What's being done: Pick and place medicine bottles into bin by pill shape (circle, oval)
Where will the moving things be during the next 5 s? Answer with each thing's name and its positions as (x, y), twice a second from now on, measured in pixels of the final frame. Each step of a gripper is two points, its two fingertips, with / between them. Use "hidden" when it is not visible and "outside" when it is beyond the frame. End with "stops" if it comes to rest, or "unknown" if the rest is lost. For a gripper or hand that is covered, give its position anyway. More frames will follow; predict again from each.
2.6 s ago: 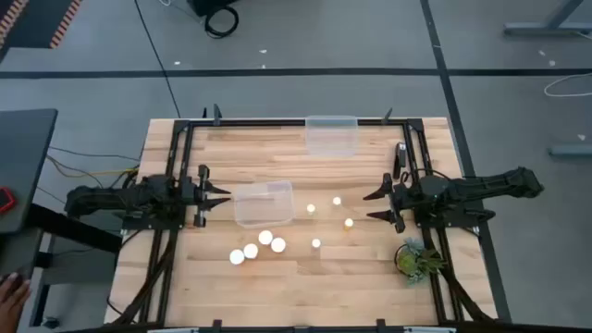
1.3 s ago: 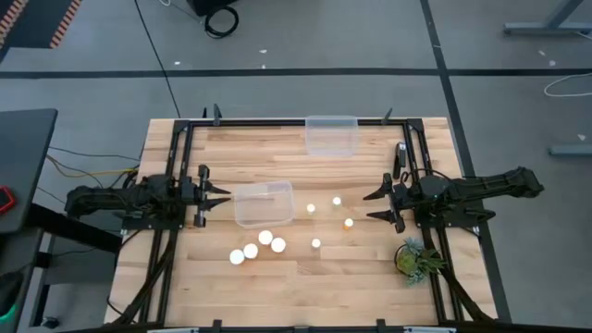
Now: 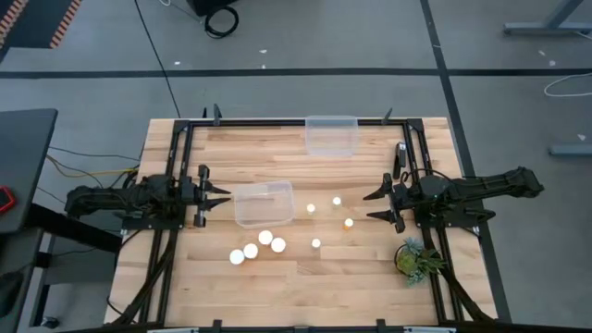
robot's left gripper: (231, 193)/(231, 198) (231, 198)/(230, 201) (241, 205)/(240, 208) (244, 223)/(242, 228) (235, 237)/(234, 242) (228, 244)/(228, 249) (220, 251)/(221, 261) (223, 252)/(226, 269) (231, 251)/(234, 268) (236, 252)/(238, 268) (237, 253)/(237, 266)

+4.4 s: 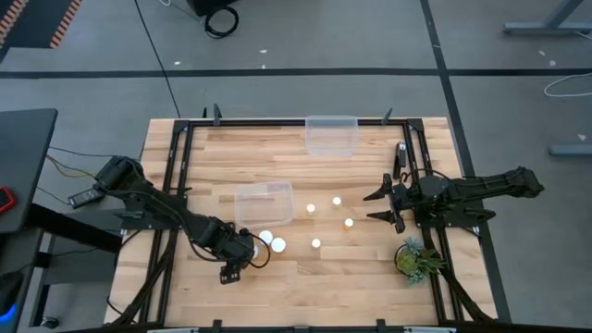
orange bottle with white cap: hidden hidden hidden hidden hidden hidden (276, 197) (279, 192) (284, 195) (289, 205) (288, 199)
robot's left gripper: (236, 252)/(238, 268) (237, 254)/(237, 266) (234, 249)/(235, 261) (240, 235)/(241, 248) (248, 219)/(249, 232) (263, 202)/(262, 215) (275, 188)/(275, 201) (278, 183)/(279, 195) (277, 186)/(281, 197) (282, 199)/(285, 210) (282, 191)/(284, 203)

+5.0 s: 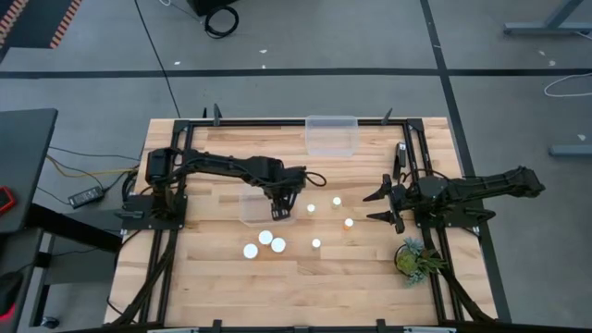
robot's left gripper: (282, 192)/(284, 204) (282, 189)/(284, 203) (278, 189)/(280, 205) (278, 199)/(278, 216) (281, 214)/(280, 231) (290, 225)/(287, 244) (289, 239)/(284, 258) (289, 242)/(281, 261) (287, 239)/(277, 260) (284, 241)/(275, 259) (283, 244)/(278, 255)

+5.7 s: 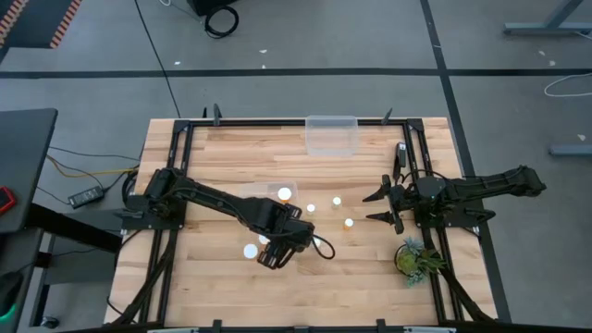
robot's left gripper: (290, 235)/(284, 248) (275, 219)/(271, 232) (261, 200)/(259, 213) (256, 194)/(255, 206) (252, 192)/(254, 203) (252, 189)/(254, 204) (259, 183)/(261, 199) (262, 210)/(261, 226) (266, 235)/(263, 252) (250, 241)/(249, 259) (251, 239)/(250, 261)

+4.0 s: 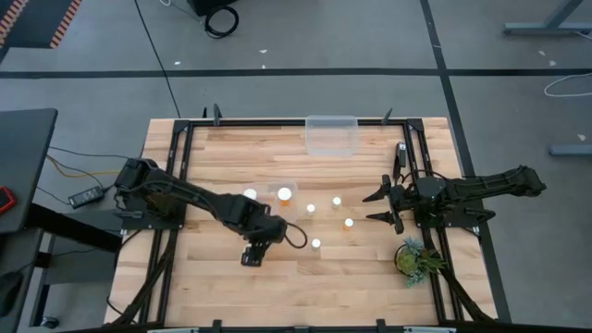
robot's left gripper: (266, 235)/(263, 252) (250, 241)/(249, 259) (251, 239)/(250, 261) (251, 241)/(250, 263) (252, 240)/(250, 261) (252, 242)/(250, 259) (247, 246)/(245, 259) (244, 232)/(242, 245) (254, 214)/(252, 227) (254, 199)/(253, 211) (259, 202)/(257, 215)

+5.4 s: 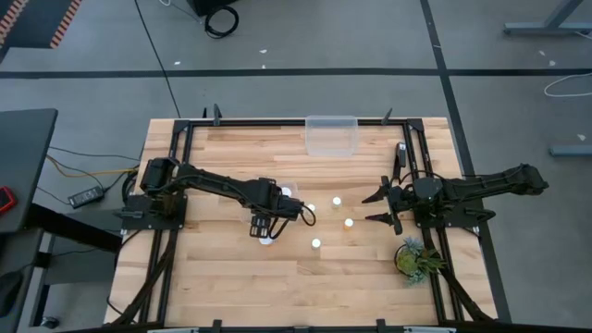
robot's left gripper: (266, 203)/(264, 216) (269, 201)/(266, 213) (277, 203)/(274, 215) (283, 203)/(279, 216) (286, 203)/(282, 215) (290, 203)/(286, 215) (288, 203)/(284, 215) (275, 205)/(271, 217) (270, 203)/(267, 214) stops

